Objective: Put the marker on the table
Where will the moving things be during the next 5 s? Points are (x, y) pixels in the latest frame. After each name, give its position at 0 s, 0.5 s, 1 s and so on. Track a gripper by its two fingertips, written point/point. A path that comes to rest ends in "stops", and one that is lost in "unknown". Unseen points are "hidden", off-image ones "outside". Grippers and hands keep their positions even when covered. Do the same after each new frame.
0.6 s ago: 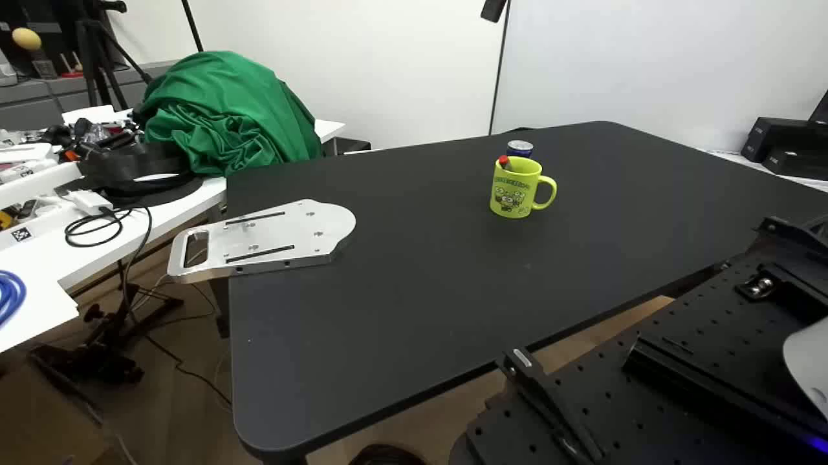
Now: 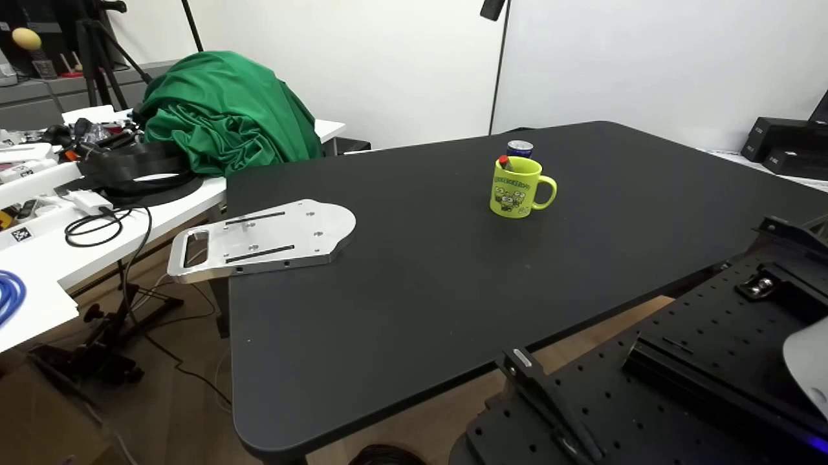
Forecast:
gripper: (484, 15)/outside outside (497, 0)/(449, 16) (485, 24)/(442, 47) (487, 73)/(449, 98) (520, 119)/(485, 144) (528, 145)/(492, 169) (521, 143)/(485, 166) (513, 146)/(486, 163) (514, 150)/(485, 166) (517, 151)/(487, 167)

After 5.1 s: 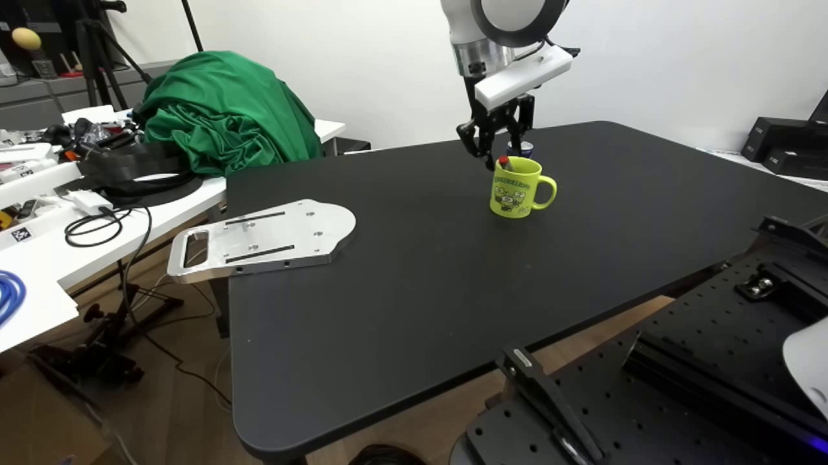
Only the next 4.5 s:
grey marker with red cap: (514, 183) (489, 149) (465, 115) (443, 87) (450, 152) (456, 216) (461, 274) (454, 284) stops
lime green printed mug: (519, 187) (513, 186) (506, 185) stops
gripper: (515, 154)/(490, 167) (507, 157)/(497, 162) (478, 120)/(467, 124) (437, 48)/(425, 50) (416, 107)/(402, 108) (442, 211)/(429, 212) (451, 232)/(431, 235) (444, 215)/(399, 219) (398, 168)/(350, 166) (382, 125)/(336, 127)

